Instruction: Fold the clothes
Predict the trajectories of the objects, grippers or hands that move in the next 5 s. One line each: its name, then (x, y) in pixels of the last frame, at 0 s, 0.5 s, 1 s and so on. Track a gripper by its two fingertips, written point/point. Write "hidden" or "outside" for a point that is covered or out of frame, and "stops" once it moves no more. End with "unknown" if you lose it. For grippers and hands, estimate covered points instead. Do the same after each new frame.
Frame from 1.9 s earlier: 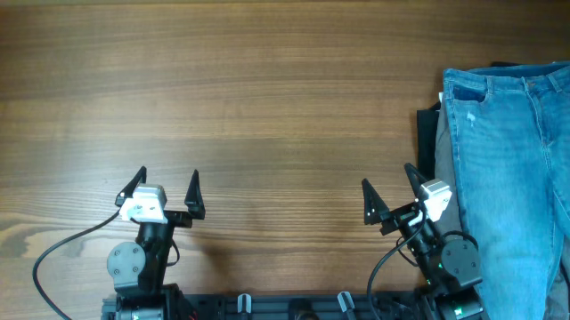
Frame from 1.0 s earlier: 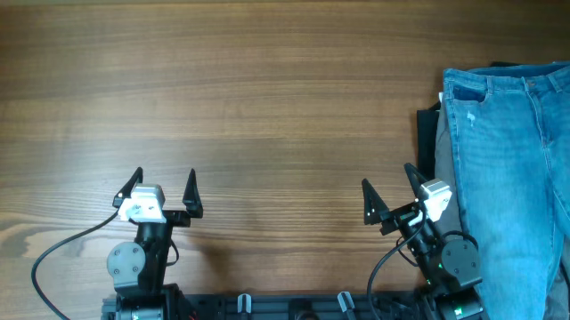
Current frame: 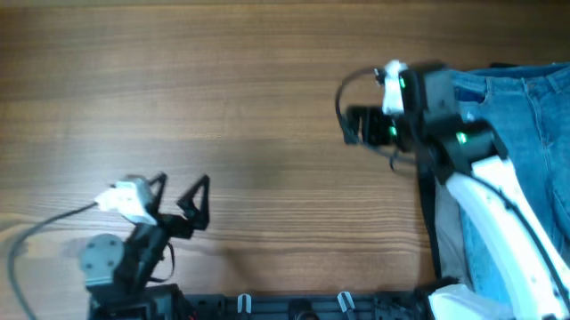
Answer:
blue jeans: (517, 191) (517, 191) (499, 173) (440, 159) (360, 190) (300, 199) (272, 176) (209, 169) (209, 165) (210, 163) (205, 162)
robot's left gripper: (164, 174)/(204, 176) (163, 157)/(199, 130) (163, 151)/(199, 125) (52, 116)/(105, 88) (157, 101)/(200, 88) (213, 106)/(242, 106) (133, 86)/(135, 86) (57, 113)/(75, 93) (101, 100)/(131, 86) (89, 126)/(104, 115) (95, 207)/(95, 207)
robot's right gripper: (340, 116)/(384, 114) (442, 83)/(466, 97) (469, 90)/(470, 91) (194, 142)/(203, 133) (358, 84)/(399, 85) (347, 116)/(385, 122) (345, 115)/(383, 122) (363, 114)/(376, 118) (379, 120)/(380, 120) (431, 34)/(436, 39) (379, 87)/(393, 94)

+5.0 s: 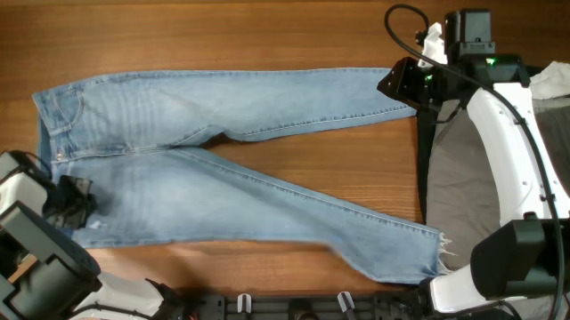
blue jeans: (205, 162) (193, 174) (189, 174) (187, 170) (185, 162) (183, 156) (183, 156) (186, 155) (202, 154) (212, 153) (212, 153)
robot's left gripper: (95, 207)/(95, 207) (69, 179)/(71, 170) (224, 111)/(235, 110) (219, 79)/(228, 76) (179, 59)/(214, 50) (176, 112)/(213, 103) (184, 108)/(226, 103) (184, 106)/(226, 100) (174, 109)/(220, 103) (3, 227)/(10, 200) (22, 249)/(24, 225)
robot's right gripper: (379, 87)/(393, 94) (364, 124)/(374, 127) (359, 126)/(372, 130) (359, 139)/(375, 146) (349, 207)/(352, 208) (370, 136)/(378, 141) (326, 41)/(341, 44) (343, 51)/(365, 55) (411, 65)/(429, 73) (410, 120)/(439, 135) (384, 187)/(411, 204)

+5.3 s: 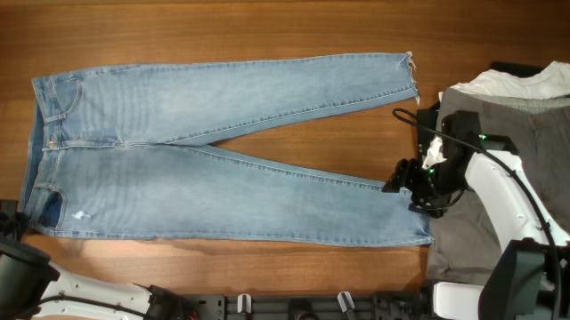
blue jeans: (212, 153) (212, 153) (212, 154) (212, 156) (211, 160) (204, 162) (188, 162) (187, 161) (186, 160) (186, 159) (206, 153)
robot's left gripper: (25, 221)/(25, 221) (26, 221)/(27, 220) (26, 221)/(26, 220) (26, 221)/(26, 220) outside outside outside outside outside (99, 146)/(113, 132) (126, 159)/(145, 145)
robot's right gripper: (384, 190)/(409, 207) (386, 234)/(402, 250) (398, 250)/(412, 266) (400, 249)/(402, 251) (428, 191)/(429, 192) (430, 86)/(431, 86) (357, 52)/(358, 52) (341, 42)/(360, 52) (352, 67)/(382, 76) (363, 76)/(394, 83) (358, 87)/(358, 87)

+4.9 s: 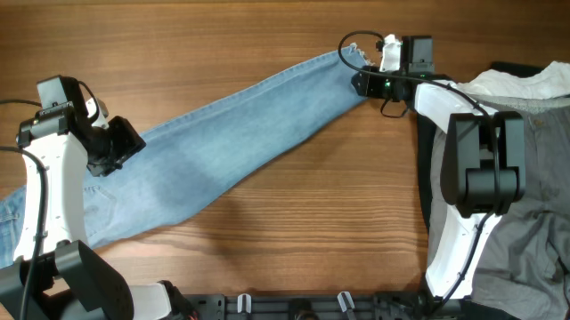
blue jeans: (185, 158) (262, 140) (216, 154) (198, 164) (198, 166) (198, 166) (198, 165) (203, 166) (210, 166) (218, 164) (227, 160)
robot's left gripper: (125, 157)/(144, 143) (117, 145)/(135, 133) (45, 141)/(75, 115) (54, 146)/(82, 122) (101, 166)/(111, 155) (84, 180)/(98, 165) (121, 180)/(121, 180) (89, 148)/(91, 146) (150, 190)/(158, 181) (116, 186)/(141, 161) (119, 210)/(134, 186)
robot's right gripper: (352, 81)/(366, 82) (447, 37)/(447, 37) (229, 101)/(229, 101) (129, 163)/(135, 158) (277, 125)/(307, 120) (277, 154)/(310, 144) (277, 154)/(310, 144) (284, 142)/(289, 141) (322, 164)/(323, 165) (297, 149)/(313, 148) (275, 161)/(290, 167)

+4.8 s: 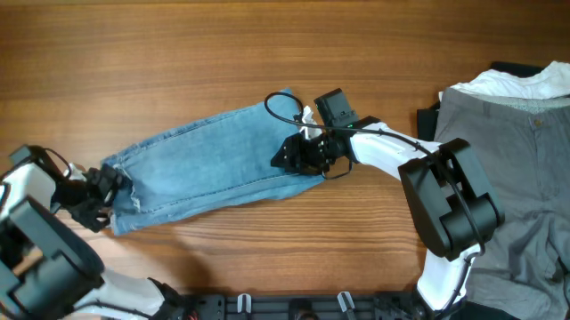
blue jeans: (216, 164) (247, 152) (255, 149) (253, 149) (251, 149) (235, 149) (259, 135) (271, 127) (282, 128) (299, 132) (297, 130)
robot's left gripper: (115, 215)/(133, 183) (147, 188)/(164, 166) (134, 179)/(163, 158) (161, 186)/(177, 175) (163, 182)/(180, 169) (169, 181)/(170, 180) (228, 116)/(230, 116) (284, 124)/(310, 114) (227, 112)/(230, 111) (256, 149)/(259, 148) (290, 176)/(290, 176)
robot's right gripper: (272, 164)/(286, 169) (324, 136)/(336, 145) (295, 158)/(316, 166) (291, 154)/(311, 165) (289, 153)/(310, 164) (291, 161)/(311, 170) (352, 128)/(375, 141) (352, 130)/(376, 142) (281, 128)/(287, 128) (327, 141)/(333, 144) (364, 111)/(375, 115)

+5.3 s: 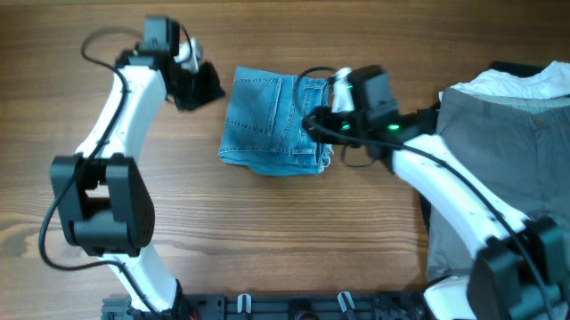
blue jeans: (276, 122) (278, 122) (281, 121) (280, 119) (285, 118) (227, 109) (151, 97) (121, 92) stops
robot's left gripper: (222, 93)/(225, 91) (232, 165)/(266, 145) (262, 160)/(268, 151) (224, 146)/(239, 123) (256, 154)/(278, 126) (264, 147)/(266, 145) (101, 97)/(105, 94) (82, 155)/(93, 121) (116, 193)/(175, 194) (108, 210)/(171, 210) (109, 210)/(171, 210)
robot's right gripper: (299, 124)/(311, 125) (286, 148)/(297, 152) (285, 148)/(296, 153) (281, 143)/(296, 145) (281, 141)/(296, 146) (294, 153)/(307, 160) (338, 115)/(353, 121) (337, 123)/(351, 129) (346, 160)/(391, 136) (357, 132)/(404, 123) (360, 186)/(403, 166)

